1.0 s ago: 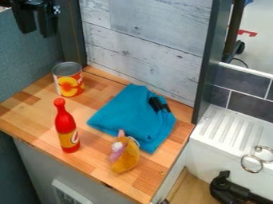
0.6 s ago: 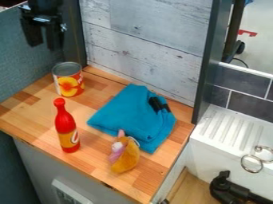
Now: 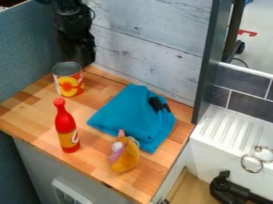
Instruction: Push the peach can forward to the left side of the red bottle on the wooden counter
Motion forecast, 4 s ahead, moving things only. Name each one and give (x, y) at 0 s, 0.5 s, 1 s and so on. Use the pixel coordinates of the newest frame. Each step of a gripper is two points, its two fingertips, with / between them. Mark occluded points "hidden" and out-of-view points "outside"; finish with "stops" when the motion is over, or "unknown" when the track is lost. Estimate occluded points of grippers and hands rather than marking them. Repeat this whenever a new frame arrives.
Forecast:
peach can: (68, 79) (68, 79) (68, 79) (64, 84) (51, 96) (38, 106) (31, 110) (28, 112) (28, 112)
black robot gripper: (72, 64)/(89, 64) (78, 65)/(95, 64) (77, 69)/(93, 68) (73, 74)/(90, 77) (57, 85)/(77, 90) (41, 92)/(61, 96) (34, 88)/(54, 92) (44, 70)/(64, 74) (68, 59)/(87, 62)

